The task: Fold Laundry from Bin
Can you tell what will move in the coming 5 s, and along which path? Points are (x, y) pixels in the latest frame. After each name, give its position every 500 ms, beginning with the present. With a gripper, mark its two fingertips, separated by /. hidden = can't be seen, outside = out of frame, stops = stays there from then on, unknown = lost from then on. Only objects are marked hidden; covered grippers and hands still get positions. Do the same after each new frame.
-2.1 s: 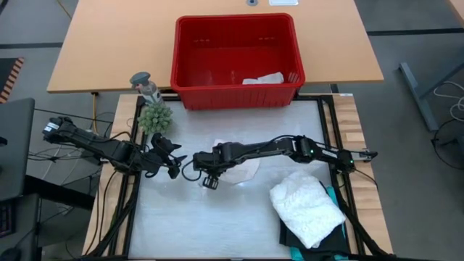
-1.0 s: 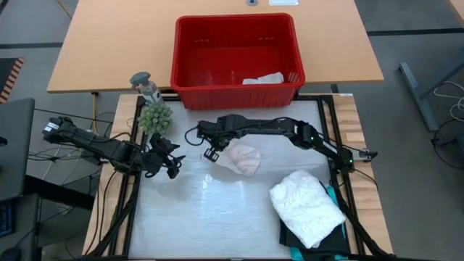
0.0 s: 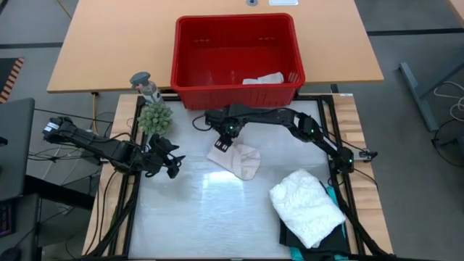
robot's left gripper: (180, 148)/(185, 156) (202, 148)/(205, 157) (221, 156)/(222, 165) (219, 155)/(221, 164) stops
robot's right gripper: (227, 143)/(232, 135) (238, 128)/(241, 120) (248, 158)/(252, 151) (239, 174)/(243, 170) (237, 173)/(243, 169) (235, 173)/(240, 169) (238, 173)/(238, 173) (240, 175)/(243, 173) (236, 175)/(244, 170) (235, 176)/(240, 173) (239, 174)/(239, 174)

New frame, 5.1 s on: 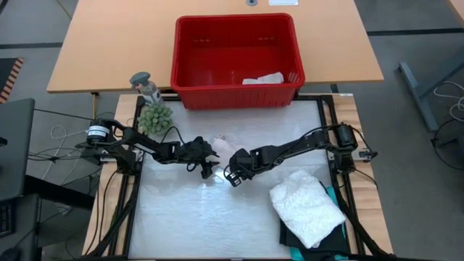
robot's left gripper: (217, 154)/(220, 162) (216, 153)/(219, 162) (216, 153)/(219, 162) (220, 154)/(222, 163) (223, 144)/(226, 153) (230, 148)/(231, 156) (231, 156)/(231, 156) (234, 155)/(234, 155) (234, 158)/(234, 158) stops
robot's right gripper: (239, 174)/(239, 174) (242, 170)/(243, 170) (249, 168)/(251, 167) (245, 161)/(247, 160) (252, 169)/(263, 167) (253, 165)/(265, 163) (254, 164)/(266, 163) (253, 165)/(264, 166) (250, 162)/(262, 163) (254, 167)/(258, 167) (248, 165)/(249, 165)

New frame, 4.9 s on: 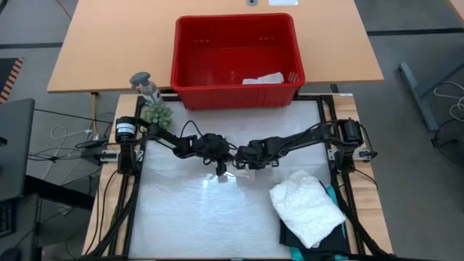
small pale pink cloth: (236, 158) (236, 157) (236, 156) (234, 155) (234, 154) (231, 151) (229, 148) stops
robot's left gripper: (235, 159)/(235, 159) (235, 159)/(235, 159) (237, 158)/(237, 158) (235, 152)/(235, 152) (226, 151)/(226, 151) (224, 157)/(224, 157) (226, 156)/(226, 156) (231, 150)/(231, 150) (233, 156)/(233, 156) (234, 155)/(234, 155) (242, 154)/(242, 154)
robot's right gripper: (251, 166)/(252, 166) (256, 164)/(256, 164) (250, 161)/(251, 161) (251, 160)/(251, 160) (249, 158)/(249, 158) (246, 152)/(246, 152) (236, 142)/(236, 142) stops

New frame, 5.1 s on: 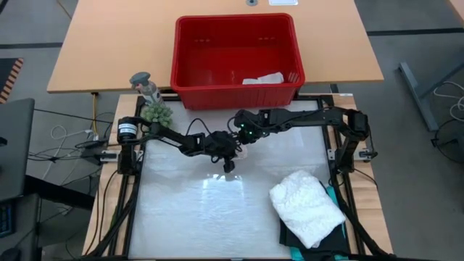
small pale pink cloth: (231, 146) (228, 145) (228, 144) (228, 144) (225, 144) (225, 144) (224, 145) stops
robot's left gripper: (241, 154)/(241, 154) (231, 153)/(231, 153) (222, 144)/(222, 144) (222, 146)/(222, 146) (225, 144)/(225, 144) (226, 144)/(226, 144) (226, 145)/(226, 145) (224, 145)/(224, 145) (216, 141)/(216, 141) (209, 137)/(209, 137) (220, 140)/(220, 140)
robot's right gripper: (239, 141)/(239, 141) (237, 134)/(237, 134) (238, 134)/(238, 134) (238, 133)/(238, 133) (232, 134)/(232, 134) (224, 140)/(224, 140) (221, 143)/(221, 143) (220, 145)/(221, 144) (219, 144)/(221, 143) stops

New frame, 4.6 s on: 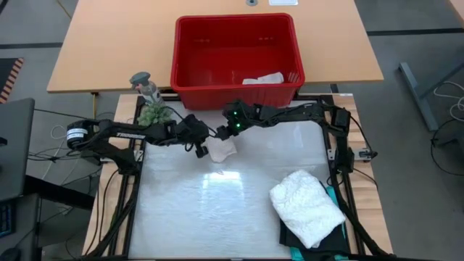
small pale pink cloth: (220, 146) (221, 145) (222, 145) (221, 145) (221, 145) (223, 146) (224, 146) (227, 150) (237, 167) (263, 193) (292, 217)
robot's left gripper: (209, 136)/(209, 136) (221, 142)/(221, 142) (220, 148)/(220, 148) (221, 145)/(221, 145) (219, 134)/(219, 134) (220, 139)/(220, 139) (220, 141)/(220, 141) (220, 138)/(220, 138) (209, 125)/(209, 125) (211, 133)/(211, 133) (211, 133)/(211, 133)
robot's right gripper: (215, 137)/(220, 135) (218, 142)/(222, 140) (221, 143)/(225, 141) (230, 135)/(235, 133) (230, 135)/(238, 132) (229, 142)/(237, 139) (232, 144)/(233, 144) (233, 139)/(233, 138) (232, 147)/(232, 147) (263, 191)/(263, 191) (289, 213)/(290, 213)

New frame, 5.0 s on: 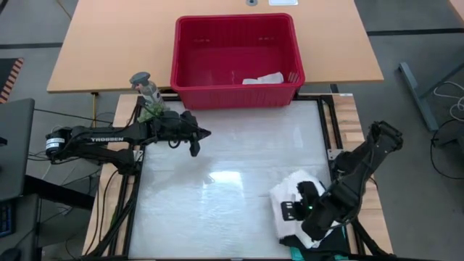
small pale pink cloth: (292, 217) (300, 204) (309, 204) (317, 203) (316, 203) (304, 201) (293, 200) (282, 194) (301, 206) (308, 206) (309, 205)
robot's right gripper: (289, 213)/(290, 213) (320, 209)/(321, 209) (331, 212)/(341, 210) (331, 214)/(343, 210) (324, 215)/(324, 215) (299, 205)/(299, 205) (293, 205)/(294, 204) (284, 199)/(285, 199) (314, 215)/(315, 215) (318, 217)/(326, 214) (319, 215)/(330, 211)

